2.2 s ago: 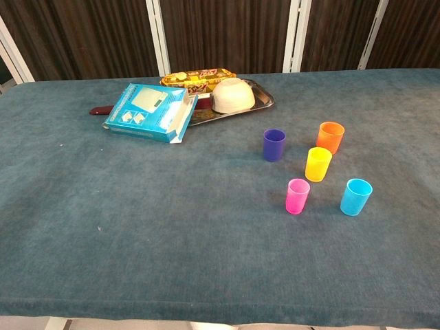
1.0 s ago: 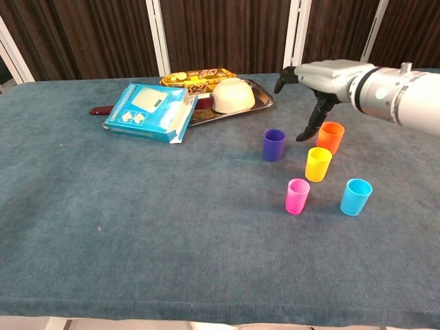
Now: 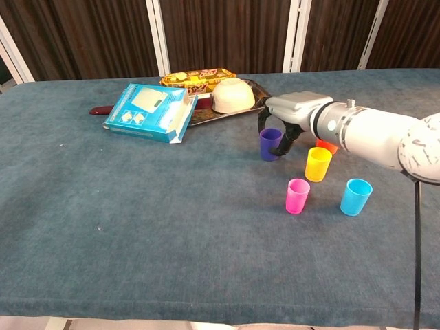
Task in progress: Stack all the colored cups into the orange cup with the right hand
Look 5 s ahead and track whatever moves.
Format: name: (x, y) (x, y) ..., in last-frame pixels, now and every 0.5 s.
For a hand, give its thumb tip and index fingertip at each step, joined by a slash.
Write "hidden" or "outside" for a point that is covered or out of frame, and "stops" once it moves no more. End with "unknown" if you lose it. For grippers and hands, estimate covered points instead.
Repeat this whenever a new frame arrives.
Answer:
purple cup: (270, 144) (281, 128) (345, 96) (340, 114) (332, 130) (331, 137) hidden hidden (331, 137) stops
yellow cup: (318, 164) (318, 164) (318, 164) (318, 164) (318, 164) (318, 164) (318, 164) (321, 140) (327, 100) (341, 107) (334, 124)
silver and black robot hand: (270, 151)/(261, 134) (280, 134)/(272, 118) (344, 101)/(335, 86) (339, 120)/(330, 106) (339, 125)/(318, 92) (343, 150)/(310, 107) (334, 169)/(308, 142) (329, 145)/(314, 129) (333, 104)/(322, 88) (346, 111)/(336, 96) (342, 120)/(327, 96)

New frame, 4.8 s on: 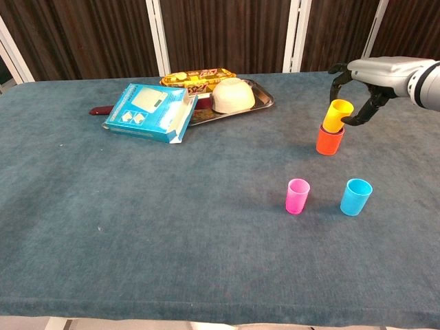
yellow cup: (337, 116) (331, 135) stops
light blue cup: (355, 197) (355, 197) (355, 197) (355, 197) (355, 197) (351, 164) (340, 109) (336, 112) (330, 131) (331, 135) (331, 135)
silver and black robot hand: (342, 120)/(331, 105) (342, 121)/(320, 82) (386, 197)/(335, 149) (370, 205)/(340, 180) (362, 204)/(343, 189) (356, 169)/(341, 154) (342, 112)/(332, 100) (338, 112)/(329, 99) (335, 129)/(317, 102) (312, 168)/(277, 121) (299, 203)/(269, 171)

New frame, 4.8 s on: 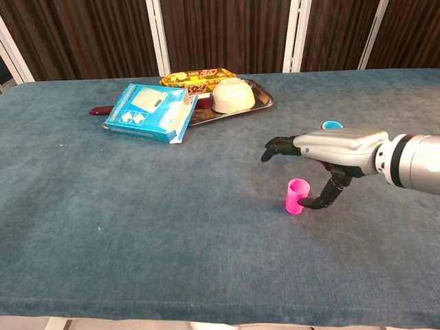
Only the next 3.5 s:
pink cup: (297, 196) (297, 196) (298, 195) (300, 125) (325, 116) (336, 120) (331, 135) (331, 135)
silver and black robot hand: (298, 201)/(263, 160) (300, 206)/(279, 188) (299, 204)/(287, 192) (298, 133)/(289, 122) (323, 123)/(315, 113) (337, 120)/(326, 103) (373, 131)/(352, 86) (429, 141)/(402, 69)

